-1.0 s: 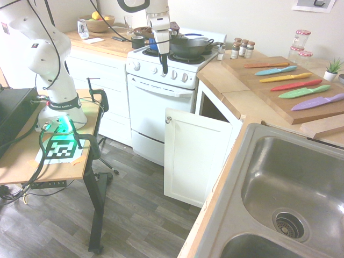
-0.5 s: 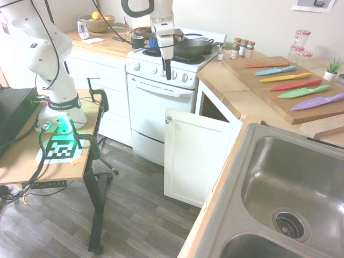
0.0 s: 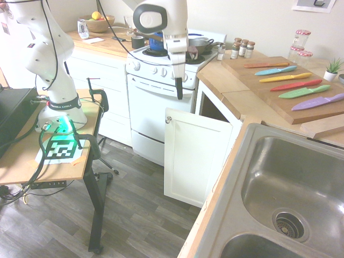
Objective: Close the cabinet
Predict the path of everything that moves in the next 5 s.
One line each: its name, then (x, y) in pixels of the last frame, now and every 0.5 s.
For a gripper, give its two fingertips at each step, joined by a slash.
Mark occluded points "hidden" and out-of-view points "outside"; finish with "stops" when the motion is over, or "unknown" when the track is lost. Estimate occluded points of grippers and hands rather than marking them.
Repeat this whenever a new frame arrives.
white cabinet door: (194, 159) (194, 159) (194, 159) (194, 159) (194, 159) (194, 159) (194, 159) (194, 159) (194, 158) (197, 155) (202, 151)
gripper: (180, 97)/(179, 89) (182, 119)/(182, 110) (188, 134)/(189, 123) (191, 136)/(191, 125) (189, 134)/(188, 125) (187, 132)/(187, 129) (185, 130)/(185, 130) (186, 120)/(186, 120) (183, 116)/(183, 116) (184, 111)/(184, 111) (197, 99)/(197, 99)

